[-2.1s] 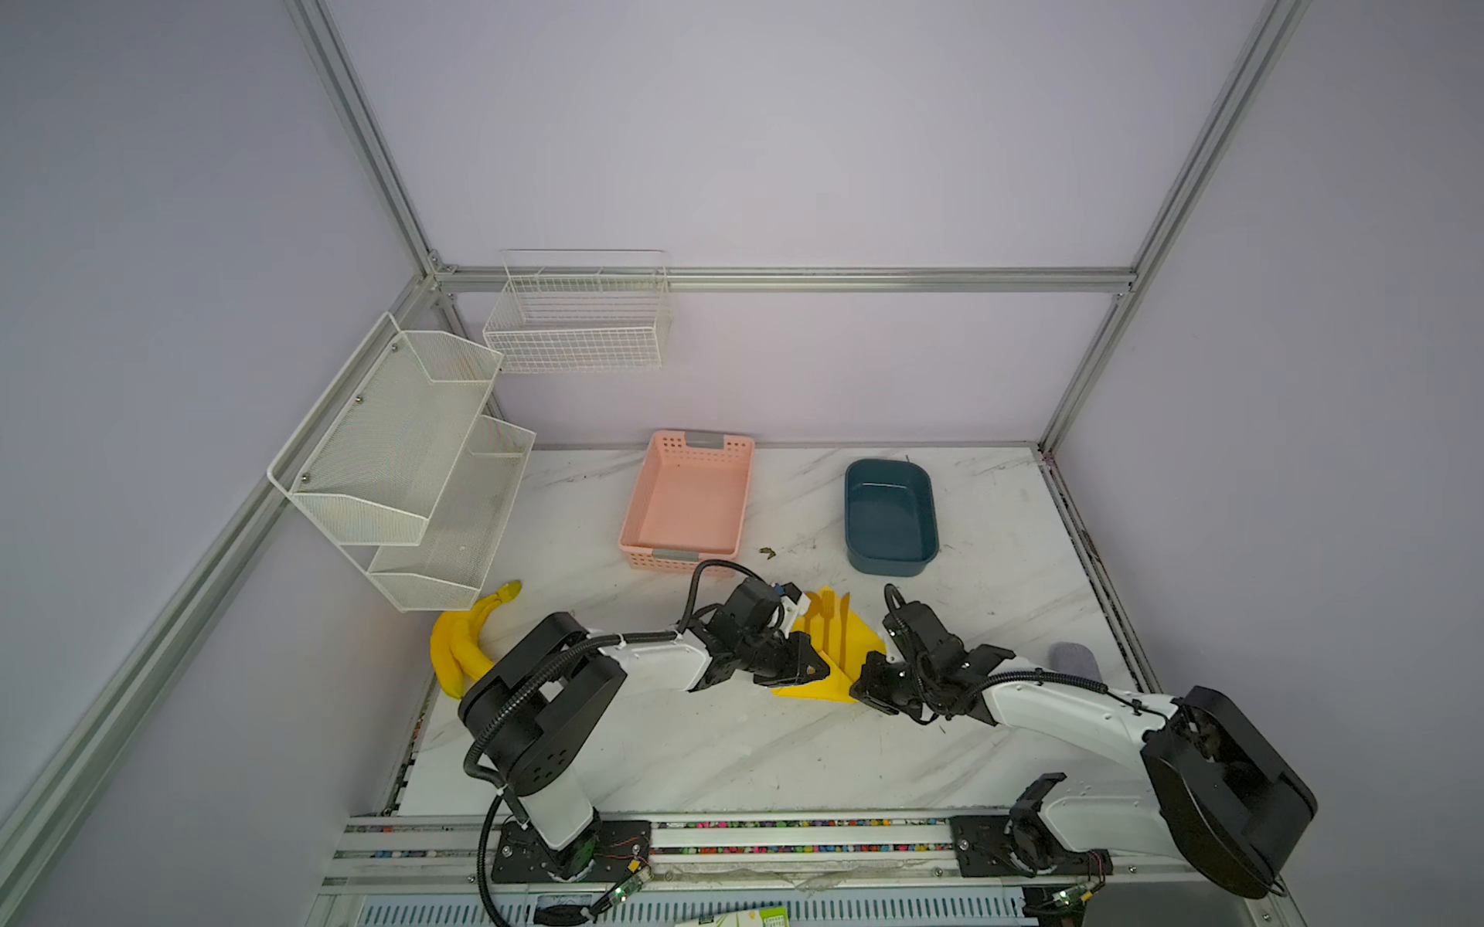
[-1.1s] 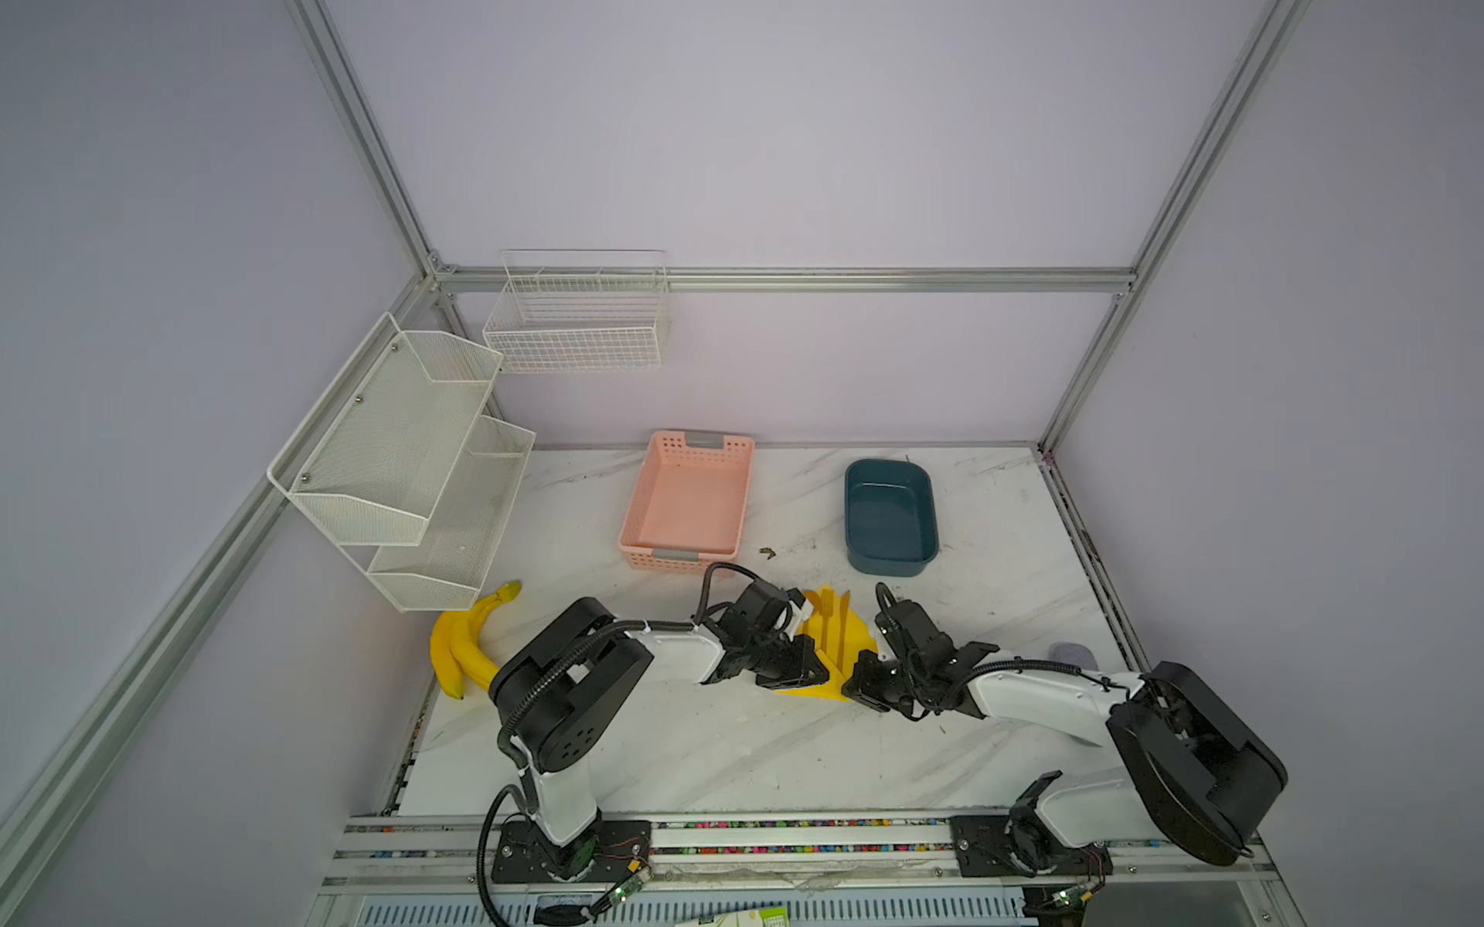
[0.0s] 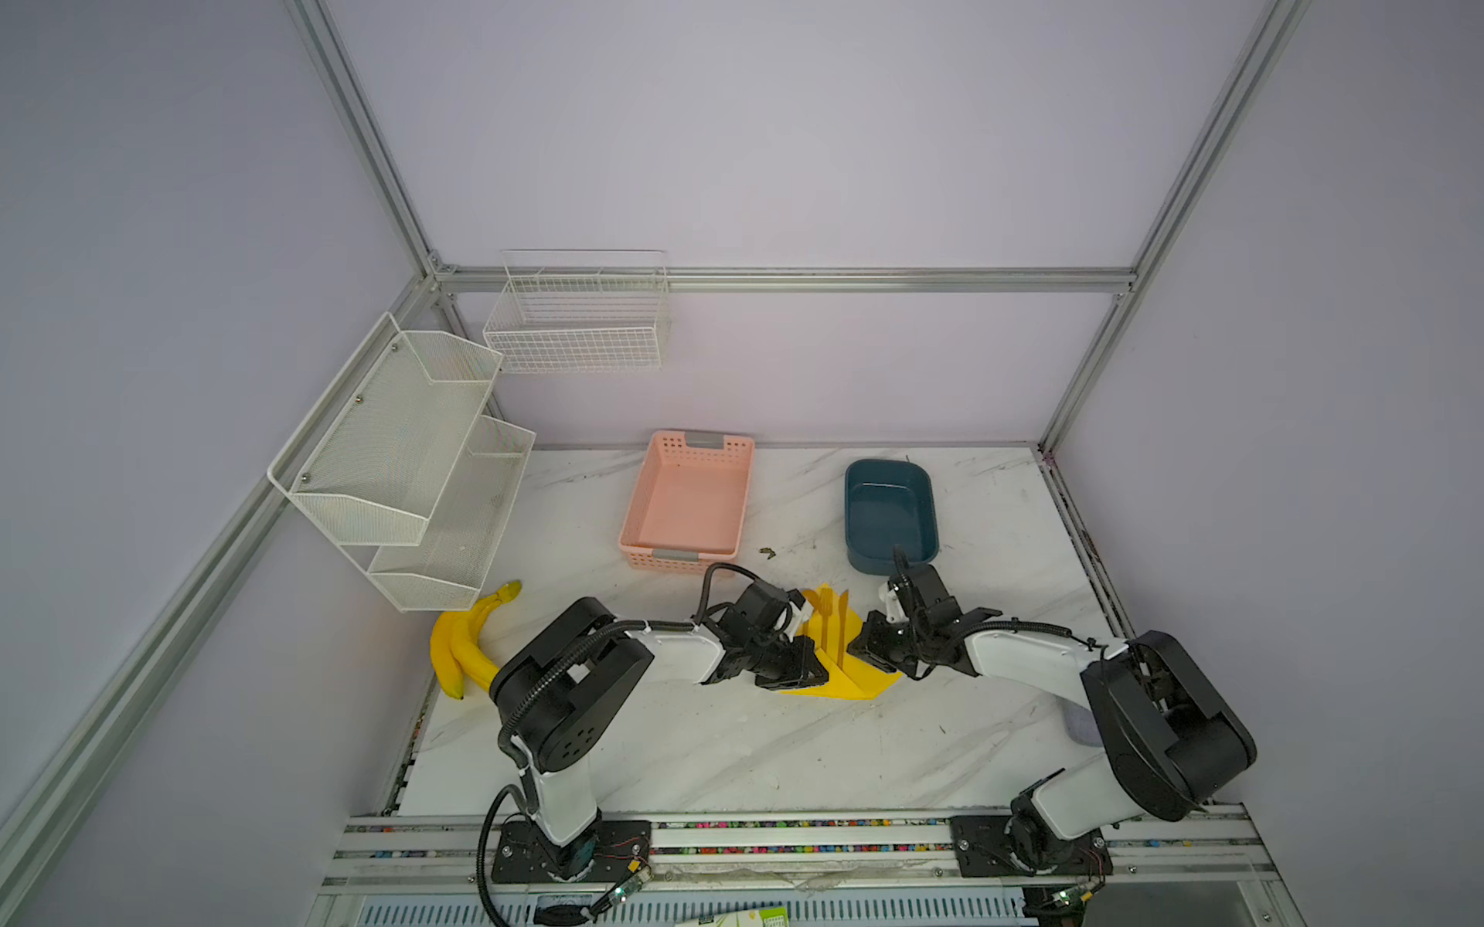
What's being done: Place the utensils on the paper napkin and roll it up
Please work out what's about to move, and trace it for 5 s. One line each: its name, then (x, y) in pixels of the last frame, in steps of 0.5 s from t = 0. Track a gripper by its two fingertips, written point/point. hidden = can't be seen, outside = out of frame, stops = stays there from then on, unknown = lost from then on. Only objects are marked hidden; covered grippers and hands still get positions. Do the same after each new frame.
robot's right gripper: (849, 648)/(854, 651) (838, 643)/(845, 648) (838, 642)/(845, 648) (836, 642)/(843, 647) (834, 644)/(841, 649) (838, 641)/(844, 647) (873, 635)/(898, 654) (885, 656)/(913, 675) (861, 653)/(879, 668) (865, 652)/(877, 663) (881, 656)/(882, 657)

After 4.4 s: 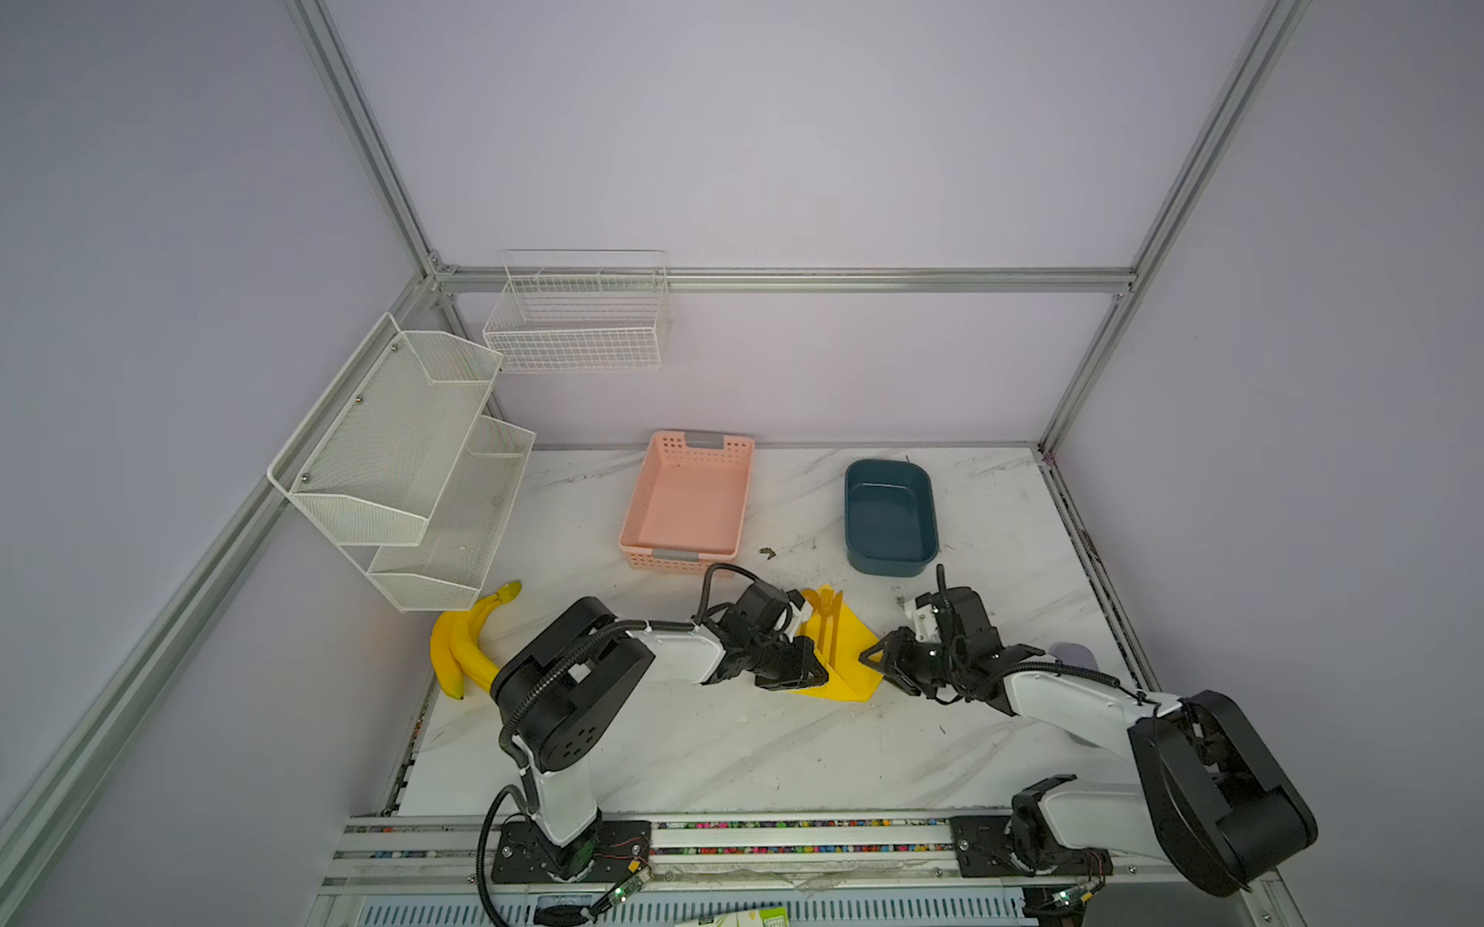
robot's left gripper: (823, 680)/(828, 679) (823, 679)/(827, 679) (815, 678)/(820, 677) (816, 677)/(820, 676) (817, 676)/(821, 676) (817, 677)/(821, 677) (817, 678)/(821, 677) (817, 678)/(821, 677) (809, 678)/(814, 677) (792, 675)/(798, 674) (789, 679)/(795, 679)
robot's right gripper: (862, 657)/(874, 668) (877, 656)/(882, 659) (890, 650)/(891, 650) (894, 645)/(895, 645) (881, 644)/(882, 644) (855, 641)/(856, 642) (839, 634)/(840, 635) (821, 636)/(822, 637) (816, 650)/(817, 651) stops

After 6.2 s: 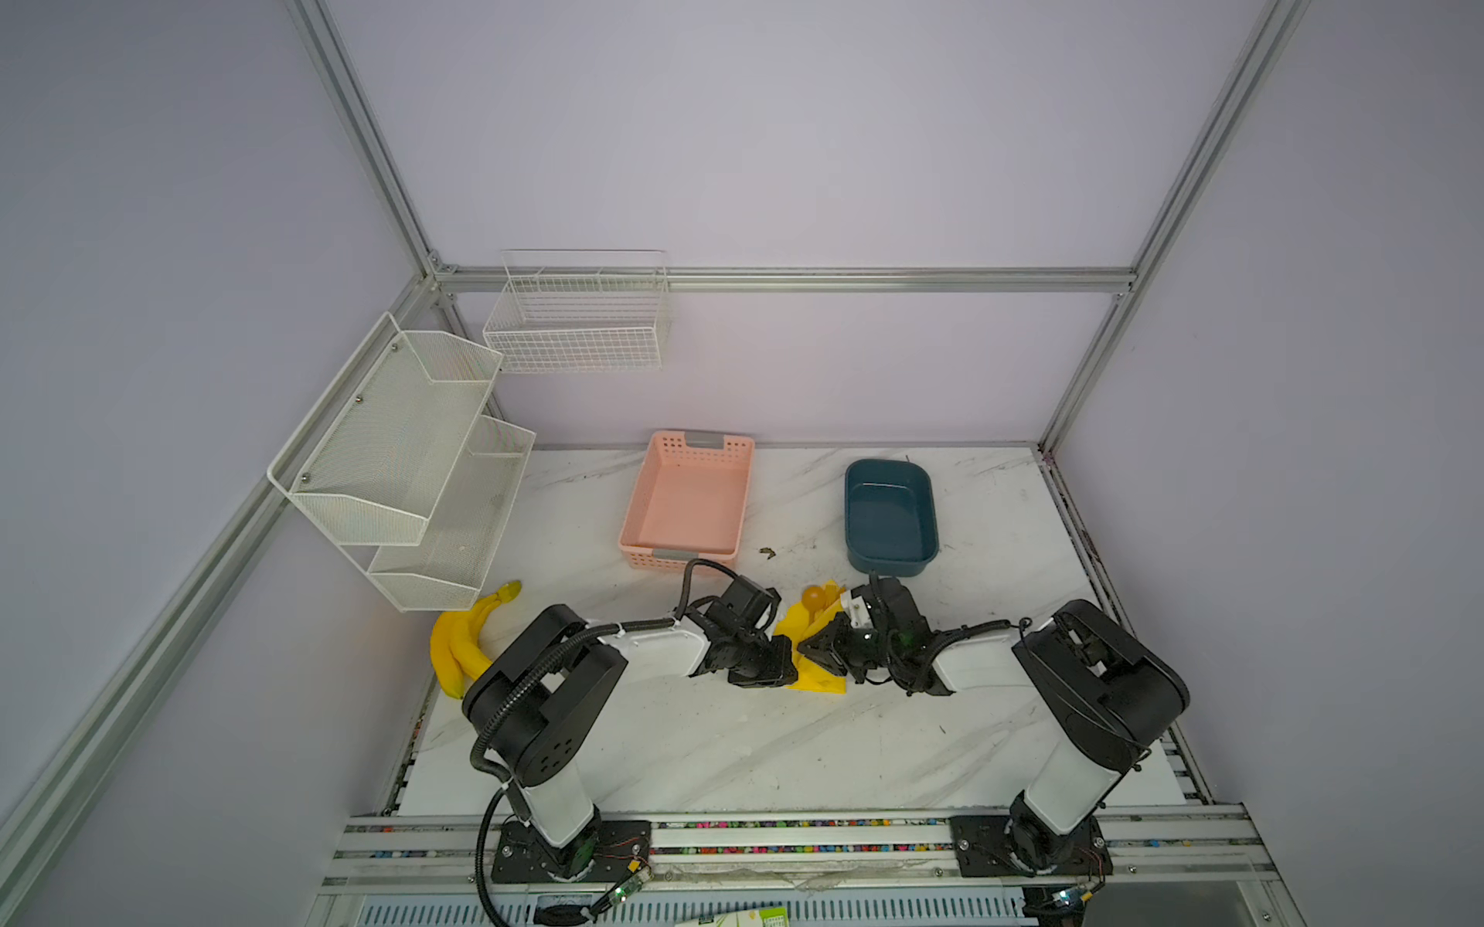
robot's left gripper: (792, 679)/(797, 678) (792, 679)/(798, 678) (787, 666)/(791, 665) (780, 650)/(782, 649) (788, 647)/(789, 647) (792, 642)/(793, 642) stops
robot's right gripper: (798, 648)/(801, 652) (795, 649)/(799, 653) (791, 644)/(799, 654) (792, 645)/(798, 654) (793, 648)/(798, 654) (794, 649)/(799, 655) (794, 649)/(799, 656) (805, 648)/(810, 653) (831, 684)/(833, 685) stops

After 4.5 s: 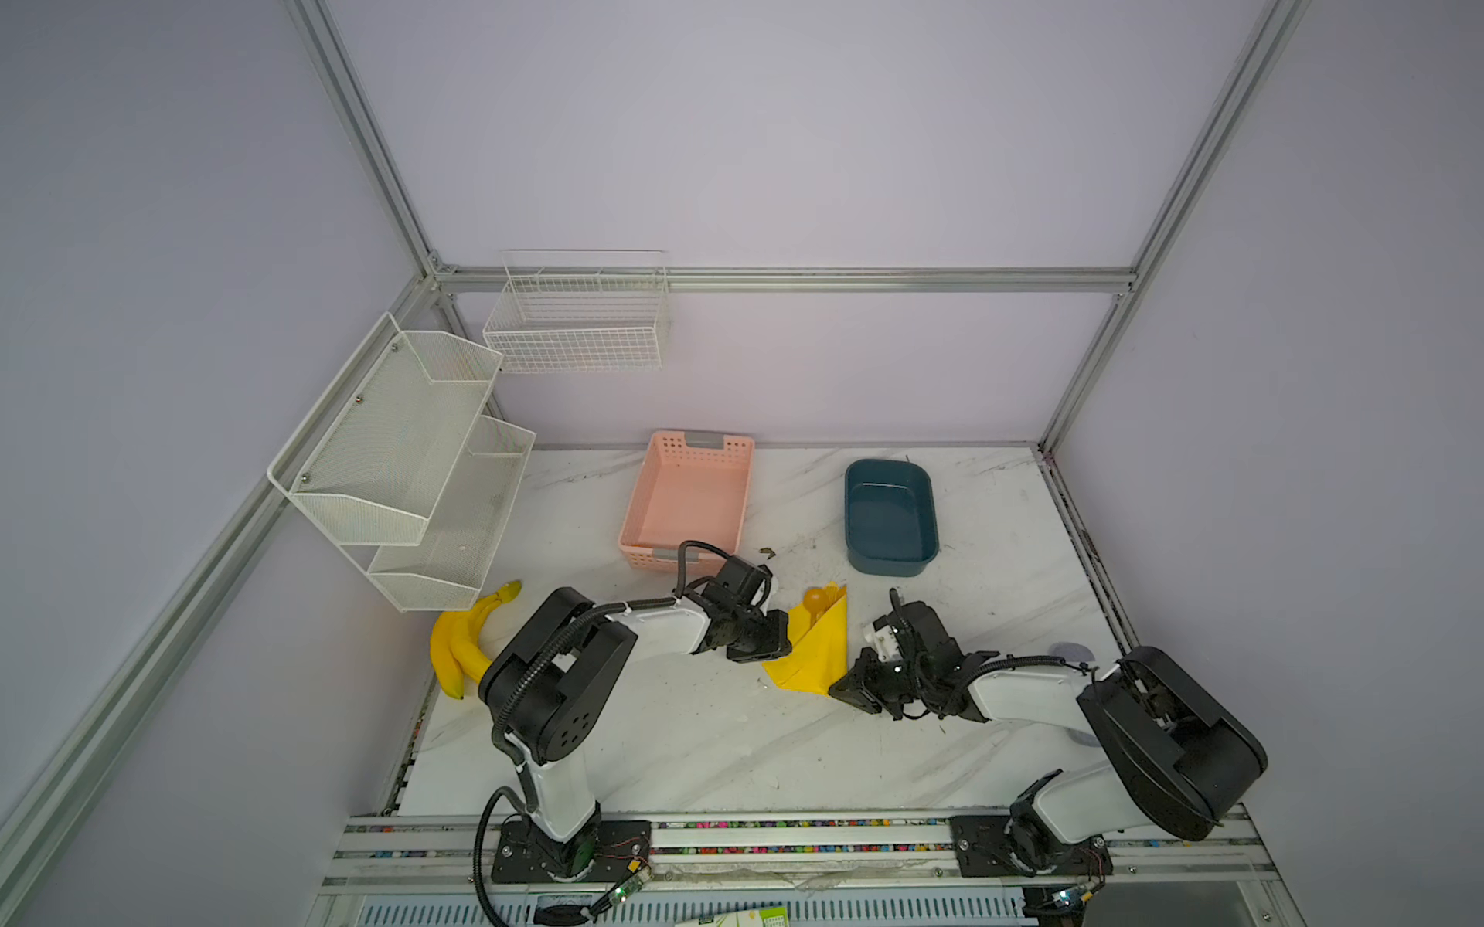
robot's right gripper: (831, 692)/(833, 693) (832, 691)/(833, 692) (832, 687)/(834, 688) (809, 637)/(810, 637) (802, 641)/(805, 643) (799, 641)/(810, 646) (800, 642)/(811, 648) (801, 660)/(808, 665) (800, 657)/(814, 664) (797, 643)/(806, 647) (806, 650)/(814, 653)

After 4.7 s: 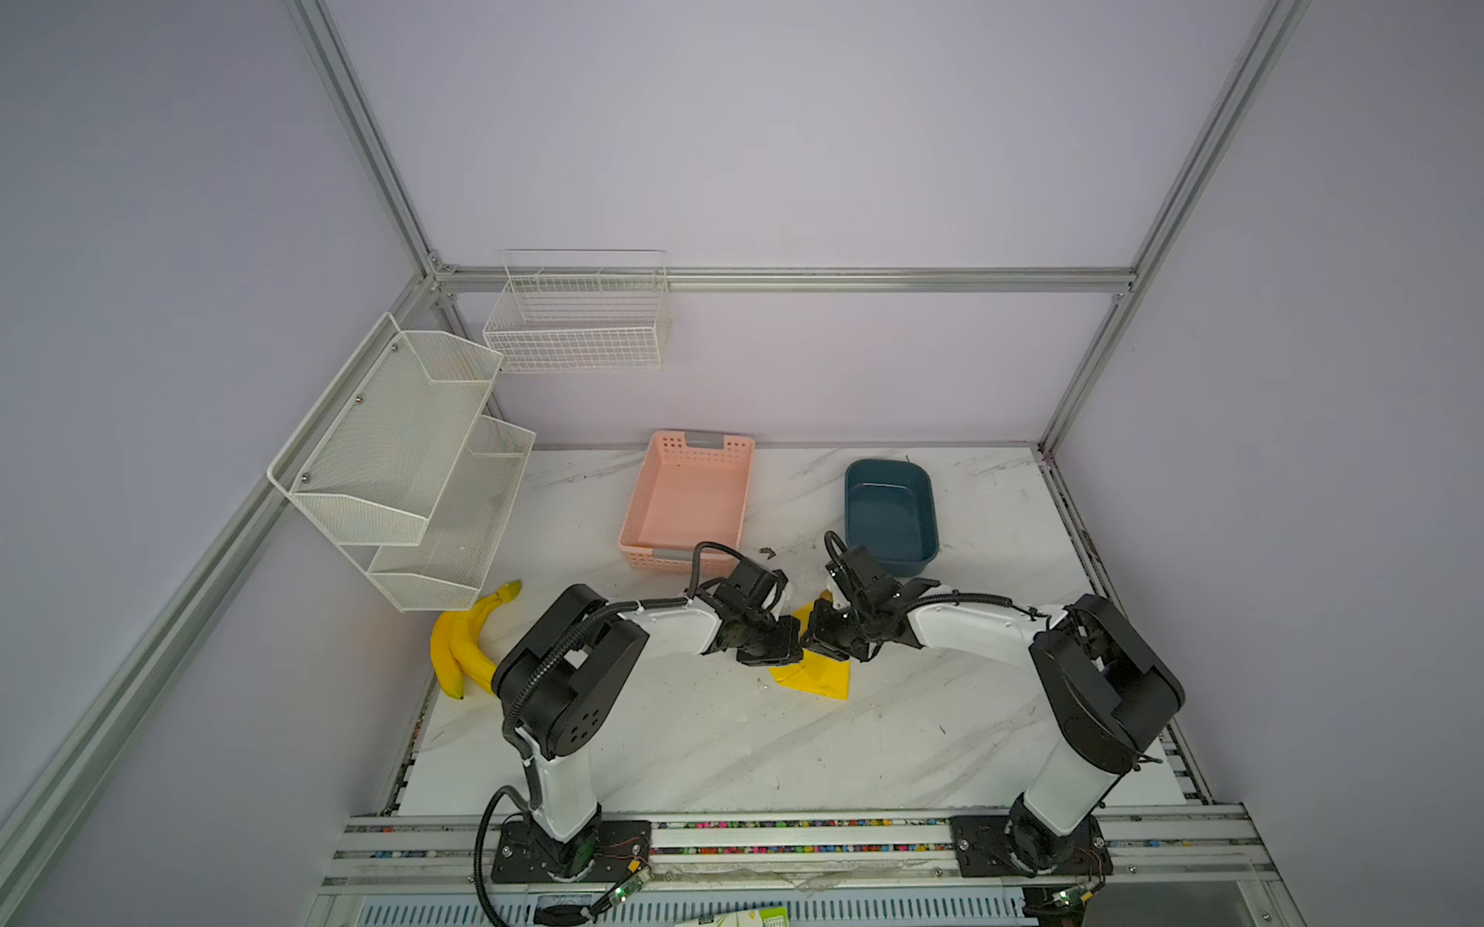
robot's left gripper: (801, 657)/(802, 657) (801, 657)/(802, 657) (766, 635)/(776, 634) (739, 642)/(763, 638) (758, 639)/(781, 632) (759, 632)/(773, 628) (765, 636)/(769, 635) (792, 651)/(793, 650) stops
robot's right gripper: (800, 643)/(807, 647) (806, 650)/(814, 653) (804, 649)/(811, 652) (804, 649)/(811, 652) (804, 649)/(811, 652) (802, 649)/(810, 652) (802, 649)/(810, 652) (803, 649)/(810, 652) (802, 649)/(810, 652) (803, 667)/(810, 671) (798, 674)/(805, 677)

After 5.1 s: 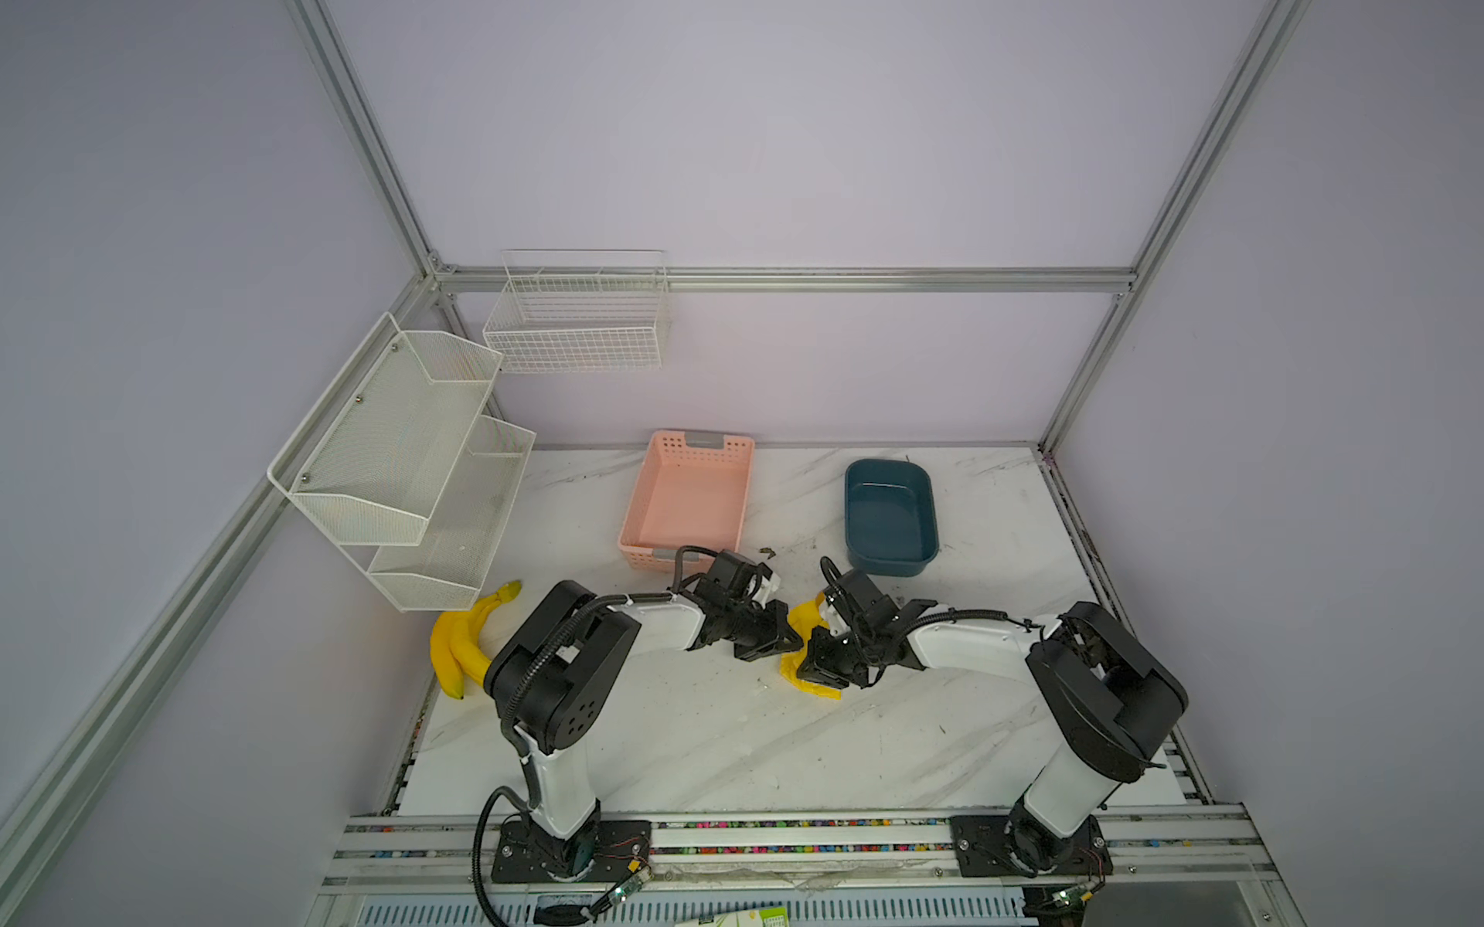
robot's left gripper: (802, 646)/(803, 645) (814, 655)/(815, 655) (812, 655)/(814, 655) (817, 649)/(818, 649) (823, 650)/(825, 649) (815, 653)/(816, 653) (815, 652)/(816, 652) (825, 640)/(825, 640) (849, 644)/(850, 643) stops
robot's right gripper: (798, 674)/(805, 677) (800, 672)/(806, 675) (827, 647)/(833, 650) (837, 661)/(846, 666) (839, 663)/(850, 668) (823, 668)/(823, 668) (814, 680)/(815, 680) (816, 685)/(817, 685) (816, 686)/(817, 686) (827, 691)/(832, 693) (867, 661)/(873, 666)

